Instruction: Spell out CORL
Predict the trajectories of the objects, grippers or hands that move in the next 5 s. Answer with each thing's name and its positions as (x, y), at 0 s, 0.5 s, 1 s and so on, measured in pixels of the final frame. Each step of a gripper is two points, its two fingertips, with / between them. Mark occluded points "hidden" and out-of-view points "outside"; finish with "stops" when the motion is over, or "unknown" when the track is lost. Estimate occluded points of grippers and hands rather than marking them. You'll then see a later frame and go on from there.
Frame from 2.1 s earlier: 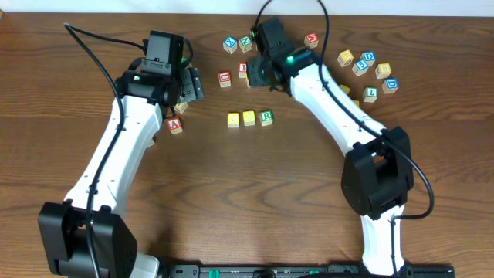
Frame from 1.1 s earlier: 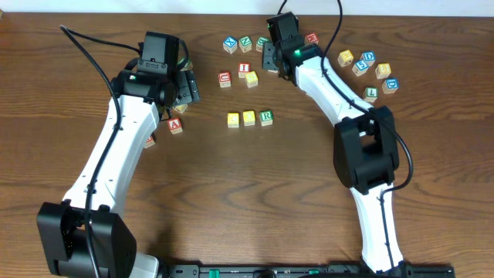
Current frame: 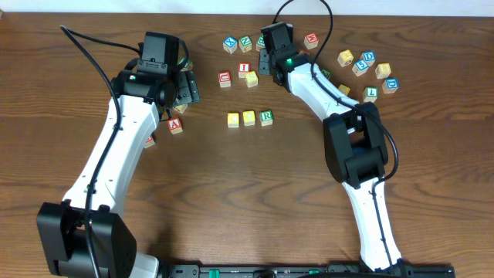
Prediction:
robot's right gripper: (267, 58)/(281, 59) (271, 59)/(283, 59) (274, 61)/(281, 62) (279, 65)/(285, 65) (283, 101)/(290, 100) (276, 104)/(282, 103) (280, 113)/(287, 112) (280, 112)/(286, 111) stops

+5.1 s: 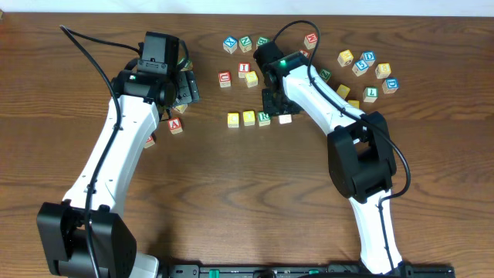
robot's right gripper: (276, 112)/(289, 111) (274, 111)/(290, 110) (280, 110)/(284, 110) (282, 103)/(292, 103) (293, 122)/(293, 122) (287, 121)/(287, 121) (291, 125)/(291, 125) (289, 124)/(289, 124) (288, 118)/(288, 118) (283, 120)/(283, 120) (287, 120)/(287, 120)

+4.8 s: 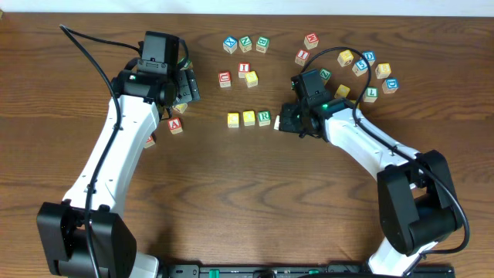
robot's right gripper: (287, 121)/(287, 121) (287, 122)/(287, 122) (288, 122)/(288, 122) (296, 126)/(296, 126) (297, 121)/(297, 121) (285, 114)/(285, 114) (283, 119)/(283, 119) (293, 126)/(293, 126) (297, 130)/(297, 130) (288, 129)/(288, 129) (275, 124)/(275, 124)

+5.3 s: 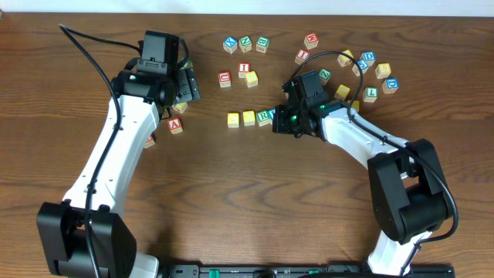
robot's left gripper: (153, 91)/(188, 85) (156, 94)/(190, 88) (180, 104)/(190, 102) (198, 113)/(200, 113) (214, 117)/(215, 117) (219, 118)/(221, 117) (224, 115)/(225, 115) (226, 118)/(227, 118) (228, 118)/(229, 117) (230, 117)/(231, 117) (226, 115)/(227, 114)
robot's right gripper: (274, 123)/(274, 123) (274, 118)/(274, 118) (291, 113)/(291, 113) (290, 115)/(290, 115) (287, 114)/(287, 114) (285, 113)/(286, 113) (284, 112)/(284, 112) (282, 113)/(282, 113) (276, 118)/(276, 118) (279, 116)/(279, 116) (279, 105)/(279, 105)

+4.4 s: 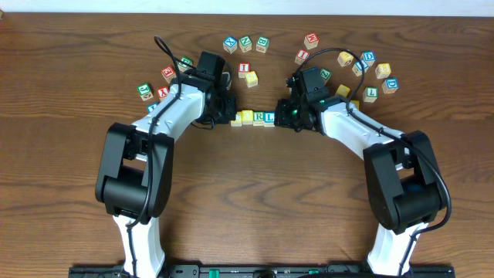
robot's left gripper: (229, 117)/(230, 117) (229, 118)/(230, 118) (197, 86)/(199, 86) (168, 92)/(169, 91) (168, 92)/(169, 92) (168, 93)/(169, 93) (168, 93)/(169, 93) (168, 93)/(169, 93) (168, 93)/(169, 93) (170, 93)/(171, 93) (173, 93)/(175, 93)
robot's right gripper: (277, 117)/(277, 117) (279, 110)/(279, 110) (270, 87)/(271, 87) (248, 96)/(248, 96) (245, 100)/(245, 100) (245, 110)/(245, 110) (249, 101)/(249, 101) (256, 110)/(256, 110) (257, 109)/(257, 109) (271, 110)/(271, 110) (272, 106)/(272, 106)

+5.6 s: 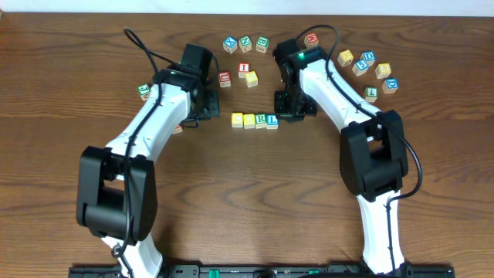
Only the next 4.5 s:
robot's left gripper: (203, 111)/(205, 111) (211, 114)/(212, 114) (214, 116)/(215, 116) (224, 114)/(225, 114) (180, 89)/(182, 89) (170, 87)/(172, 87) stops
robot's right gripper: (290, 121)/(290, 121) (280, 123)/(280, 123) (276, 123)/(276, 123) (276, 122)/(276, 122) (279, 119)/(279, 119) (262, 140)/(262, 140) (267, 133)/(267, 133) (268, 130)/(268, 130) (265, 131)/(265, 131) (257, 132)/(257, 132)

